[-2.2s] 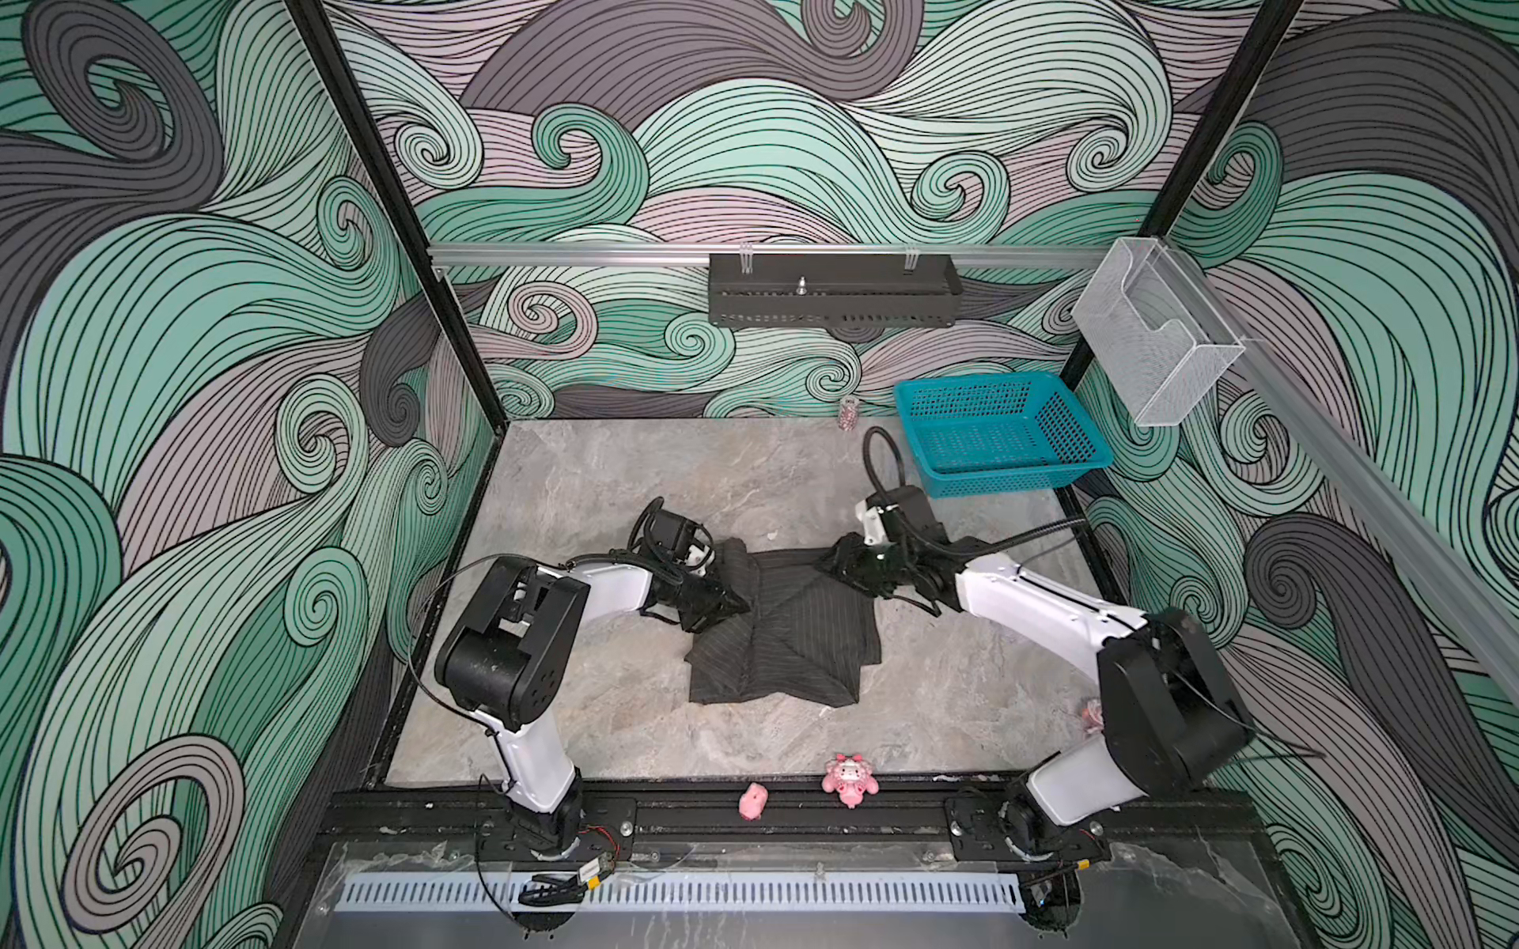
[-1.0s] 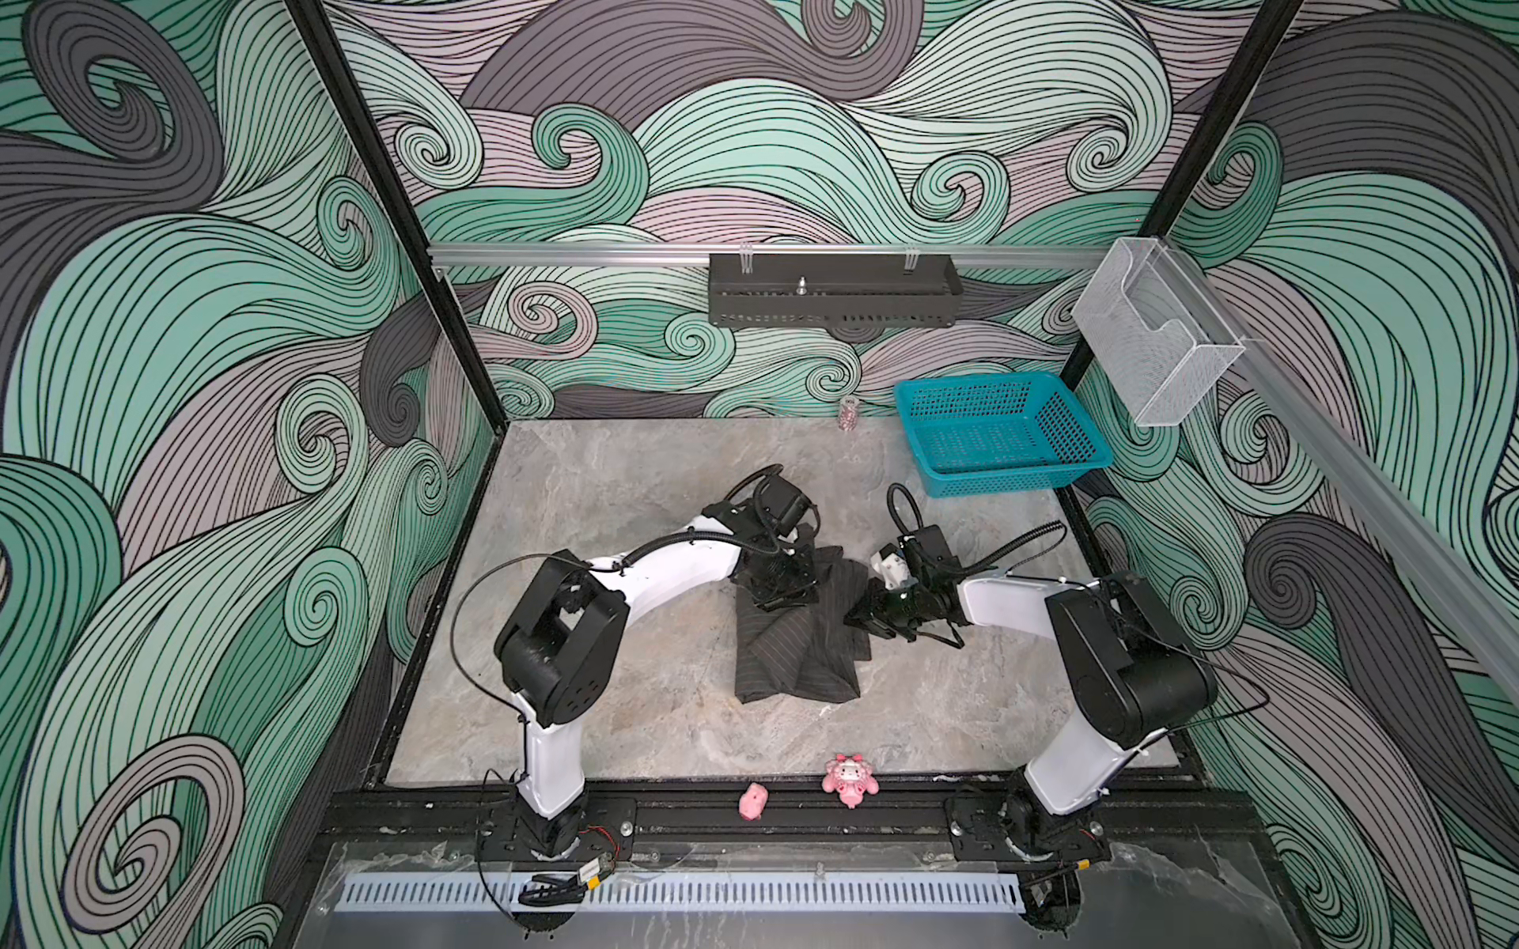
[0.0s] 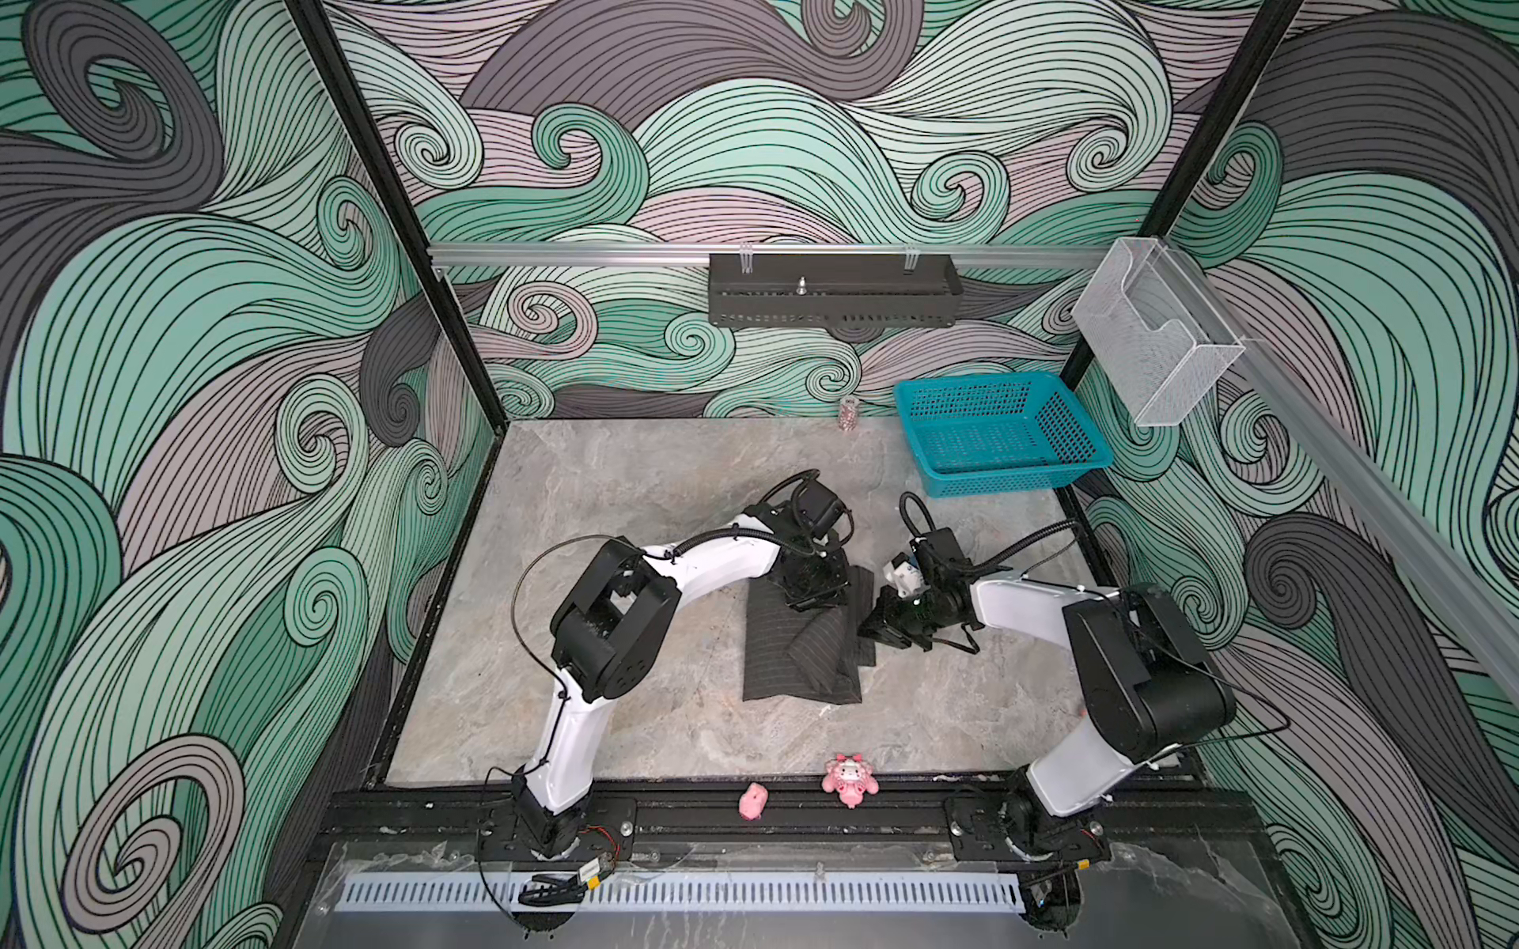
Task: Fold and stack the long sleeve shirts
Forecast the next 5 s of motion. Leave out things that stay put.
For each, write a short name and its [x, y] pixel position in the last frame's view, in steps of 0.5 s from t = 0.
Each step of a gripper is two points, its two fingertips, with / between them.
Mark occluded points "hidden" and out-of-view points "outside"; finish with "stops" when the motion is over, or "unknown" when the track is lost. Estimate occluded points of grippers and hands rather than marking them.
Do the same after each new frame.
dark pinstriped long sleeve shirt: [805, 626] [802, 629] [807, 626] [800, 624] [804, 626] [784, 611] [760, 596] [736, 585] [712, 574] stops
robot's left gripper: [843, 604]/[846, 603] [832, 617]/[858, 609] [814, 542]/[839, 532] [785, 570]/[805, 560] [774, 553]/[799, 542] [746, 597]/[758, 588] [677, 577]/[691, 565] [642, 513]/[676, 497] [703, 572]/[759, 596] [709, 598]/[757, 629] [703, 585]/[747, 619]
robot's right gripper: [859, 633]/[863, 636] [864, 627]/[876, 633] [847, 597]/[857, 600] [836, 651]/[843, 654] [823, 642]/[838, 648] [808, 663]/[818, 667] [762, 599]/[774, 600] [774, 541]/[794, 538] [834, 608]/[855, 599] [863, 626]/[883, 616] [866, 635]/[887, 625]

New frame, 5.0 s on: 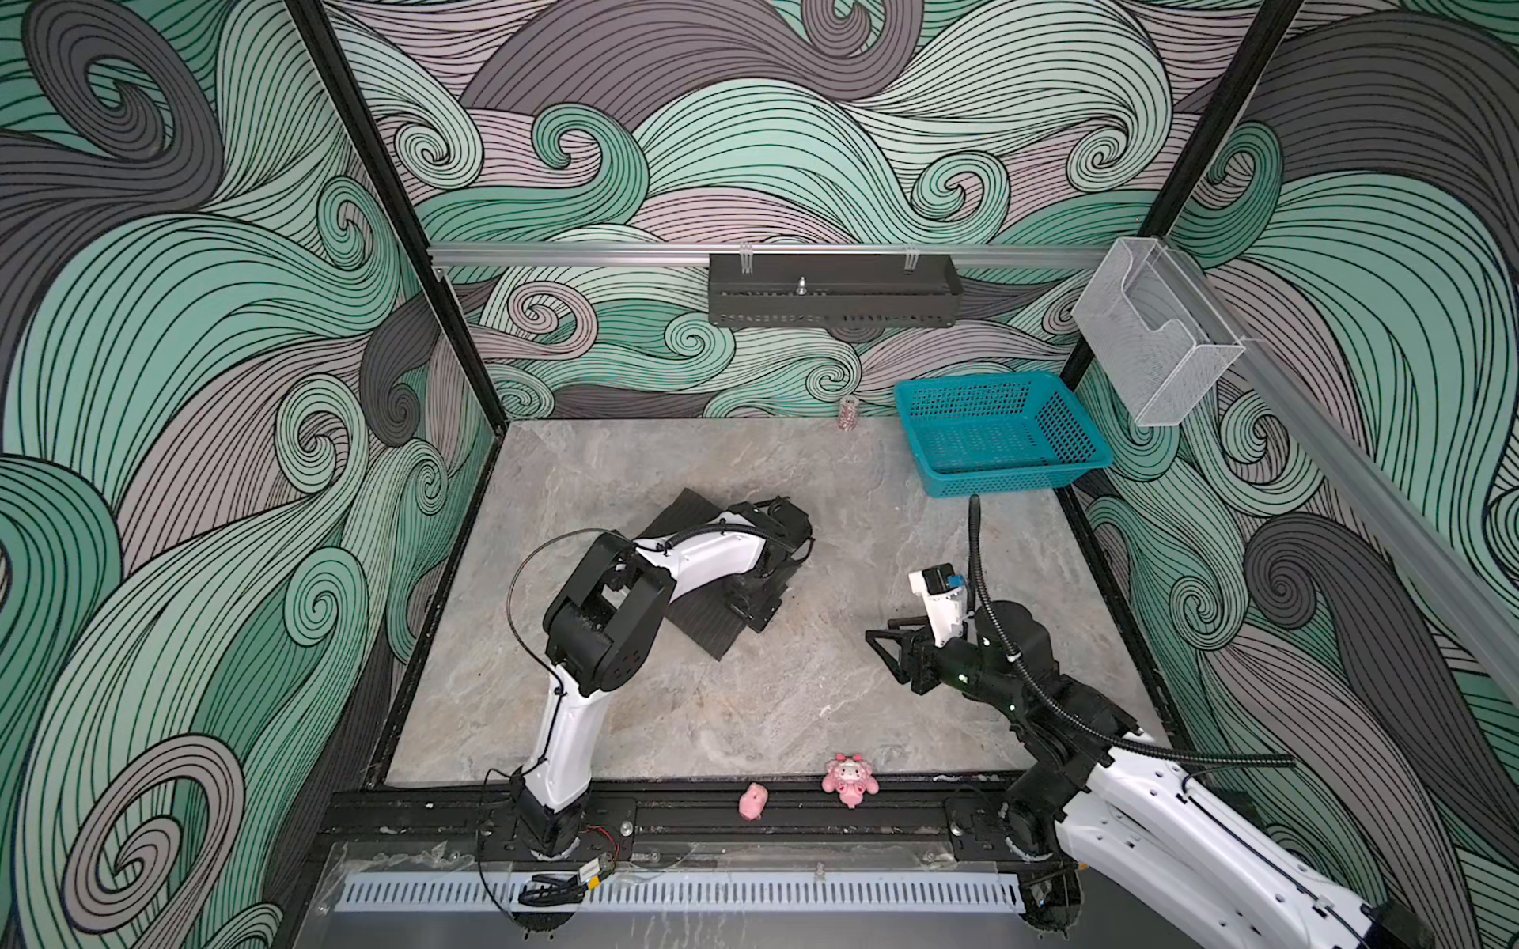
dark pinstriped long sleeve shirt: [705, 574] [707, 566] [715, 567] [792, 574] [873, 565] [828, 598] [824, 600] [823, 597] [821, 596] [799, 581] [789, 585]
robot's left gripper: [703, 585]/[747, 619] [713, 600]/[727, 610] [718, 603]/[720, 604] [809, 617]/[811, 618] [828, 565]/[829, 565] [778, 612]/[781, 611] [733, 583]/[768, 574] [744, 572]/[770, 567] [754, 560]/[756, 559] [727, 551]/[728, 551] [702, 562]/[727, 559]
robot's right gripper: [866, 635]/[887, 625] [867, 634]/[888, 624] [864, 635]/[886, 625] [880, 615]/[904, 606] [898, 592]/[925, 584] [891, 602]/[924, 601] [887, 598]/[921, 609] [887, 581]/[903, 589] [884, 567]/[885, 567] [872, 535]/[873, 535] [851, 522]/[852, 522]

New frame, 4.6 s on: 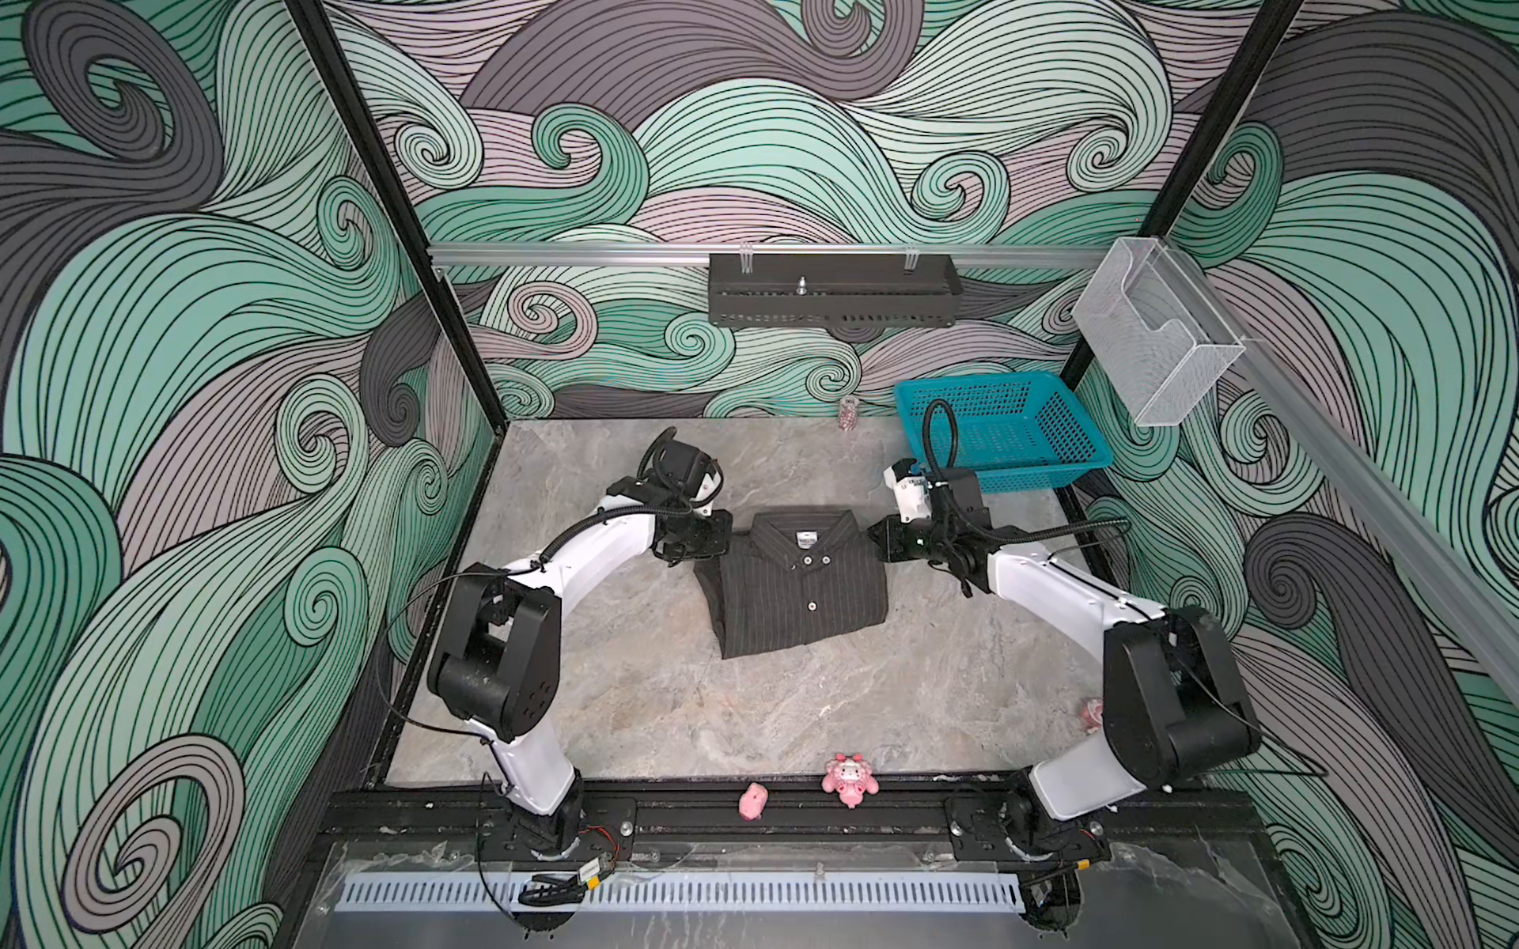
dark pinstriped long sleeve shirt: [795, 579] [788, 586] [788, 586] [788, 586] [788, 586] [772, 571] [760, 575] [754, 559] [746, 552] [743, 553] [740, 571]
robot's left gripper: [724, 548]/[725, 548] [697, 564]/[728, 560] [712, 567]/[731, 562] [711, 573]/[732, 565] [721, 579]/[728, 576] [706, 552]/[707, 552] [677, 580]/[678, 580] [681, 537]/[681, 536] [669, 550]/[669, 549] [676, 535]/[700, 525] [714, 598]/[738, 590]
robot's right gripper: [870, 532]/[871, 532] [849, 521]/[850, 521] [840, 526]/[841, 526] [839, 526]/[840, 526] [839, 526]/[840, 526] [823, 505]/[823, 505] [804, 529]/[807, 527] [807, 502]/[808, 502] [798, 508]/[805, 506] [795, 526]/[819, 523] [799, 587]/[807, 586]

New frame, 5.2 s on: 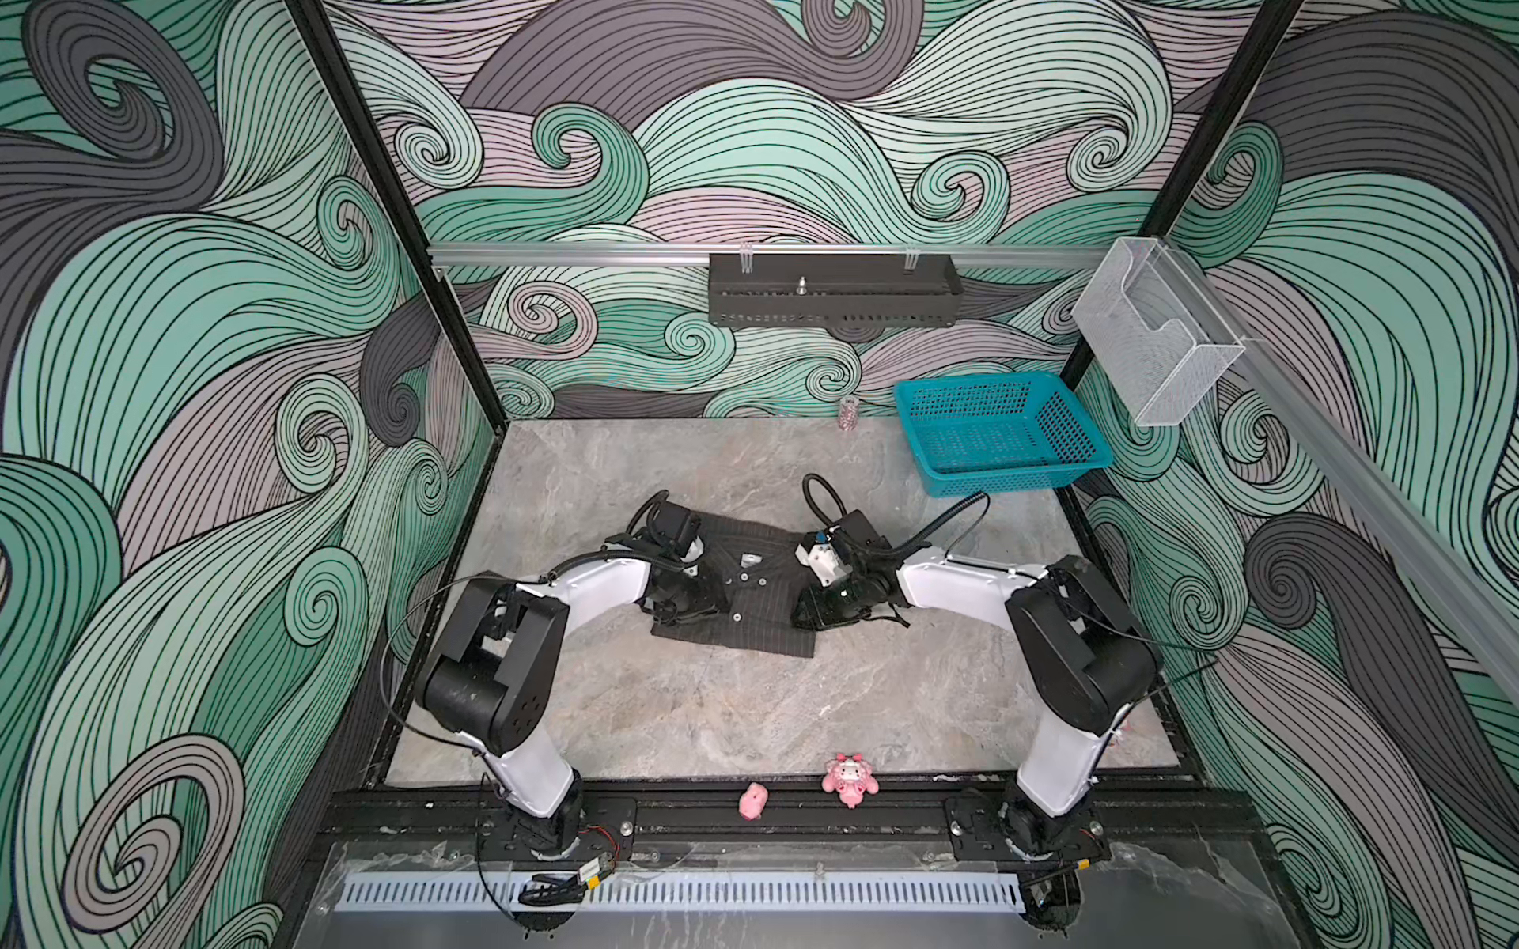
dark pinstriped long sleeve shirt: [738, 586] [740, 581] [719, 560] [695, 530] [693, 524] [688, 516] [659, 514] [631, 501] [616, 480] [608, 470] [608, 470]
robot's left gripper: [701, 617]/[729, 609] [711, 618]/[762, 615] [674, 585]/[721, 588] [627, 549]/[673, 551] [651, 523]/[695, 540] [664, 531]/[698, 543] [613, 535]/[645, 528] [612, 528]/[638, 517] [589, 490]/[612, 476] [557, 441]/[603, 422] [513, 585]/[566, 554]
robot's right gripper: [793, 621]/[812, 618] [819, 574]/[851, 570] [835, 590]/[868, 585] [834, 587]/[865, 583] [832, 582]/[863, 578] [832, 581]/[862, 577] [829, 588]/[859, 584] [825, 586]/[854, 583] [820, 584]/[850, 582] [837, 567]/[871, 560] [944, 560]/[1000, 559]

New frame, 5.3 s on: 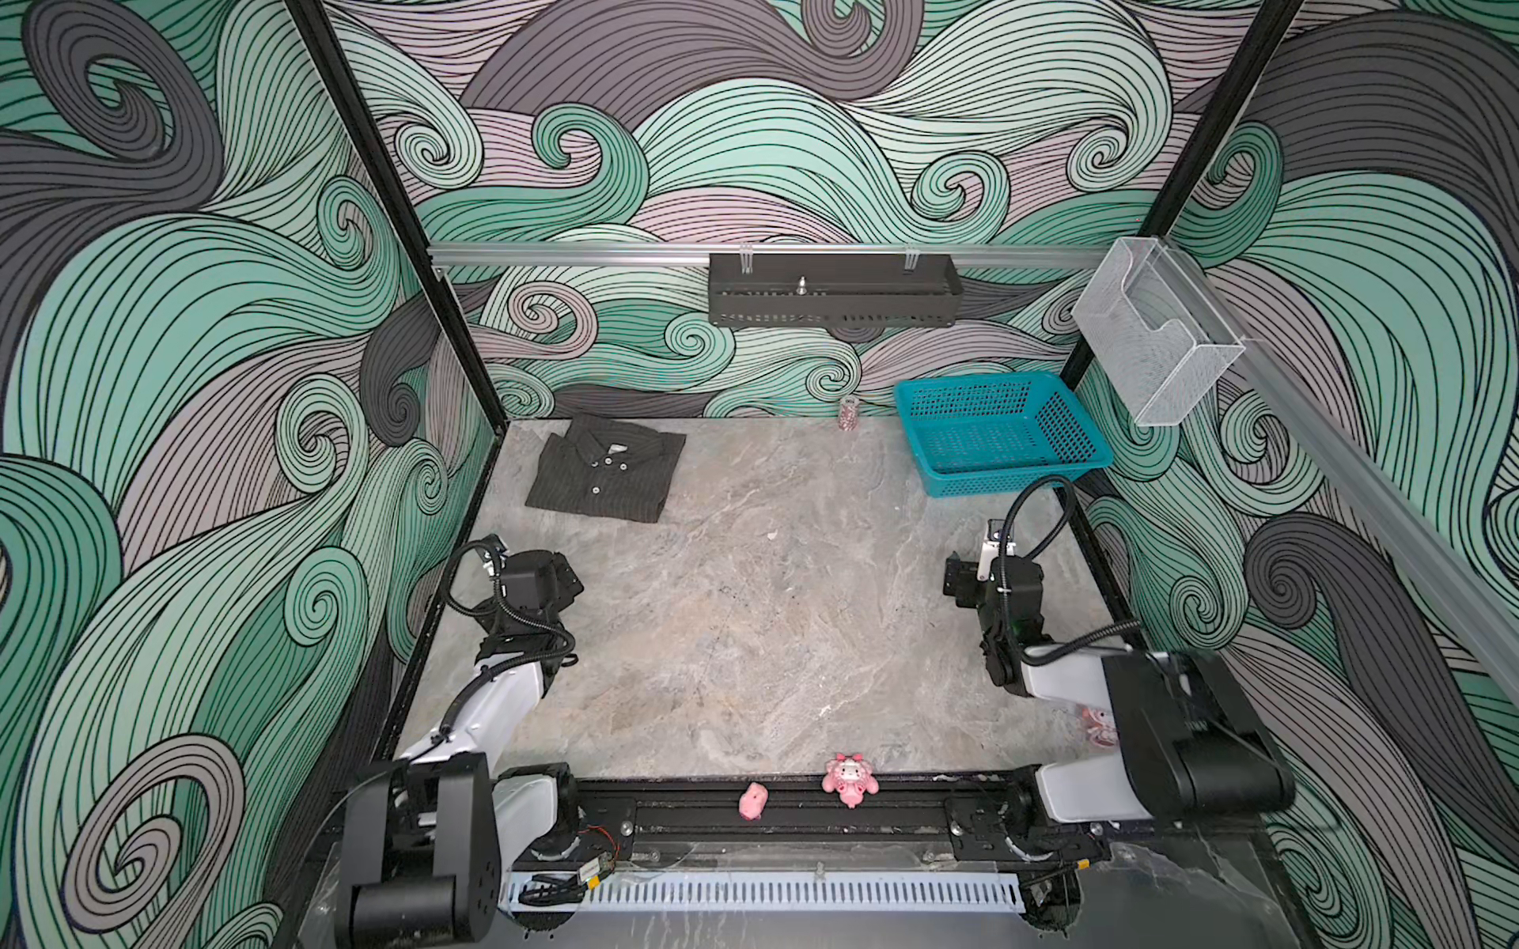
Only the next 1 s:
robot's left gripper: [497, 599]/[551, 564] [520, 570]/[576, 549] [541, 560]/[597, 548]

